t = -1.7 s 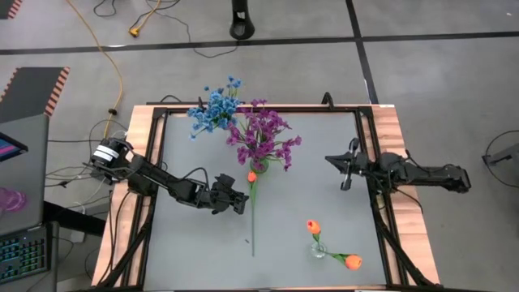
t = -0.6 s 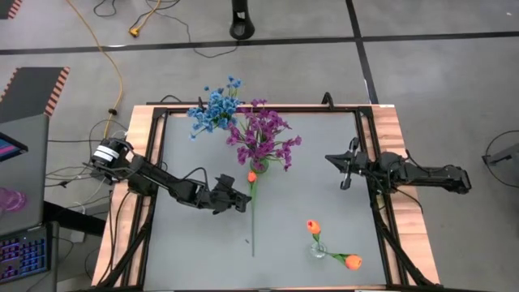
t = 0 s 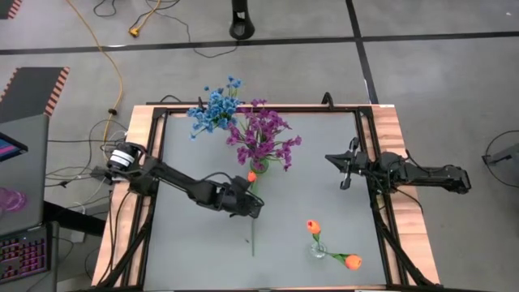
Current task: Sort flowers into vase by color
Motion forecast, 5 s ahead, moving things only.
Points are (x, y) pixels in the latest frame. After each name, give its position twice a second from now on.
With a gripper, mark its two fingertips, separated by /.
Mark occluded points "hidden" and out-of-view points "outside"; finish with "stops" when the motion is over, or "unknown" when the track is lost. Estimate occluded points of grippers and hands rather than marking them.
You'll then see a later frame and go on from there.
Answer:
orange tulip: (253, 204) (253, 204) (253, 204) (255, 206) (264, 213) (270, 216) (272, 233) (281, 255) (299, 255) (315, 254) (319, 251)
robot's left gripper: (251, 196)/(257, 200) (251, 195)/(258, 199) (252, 195)/(255, 197) (261, 198)/(261, 198) (268, 208)/(268, 208) (274, 214)/(274, 214) (270, 237)/(270, 237) (285, 257)/(285, 257) (307, 270)/(307, 270) (321, 256)/(321, 256) (325, 255)/(325, 255)

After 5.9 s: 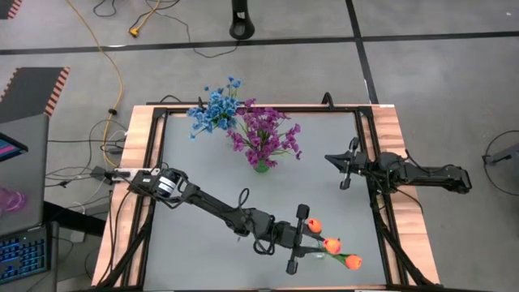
orange tulip: (328, 245) (326, 257) (325, 262) stops
robot's left gripper: (330, 244)/(329, 250) (330, 241)/(330, 247) (328, 241)/(327, 245) (325, 244)/(325, 244) (321, 243)/(321, 243) (283, 213)/(283, 214) (233, 174)/(233, 174) (212, 172)/(212, 172) (205, 169)/(205, 169) stops

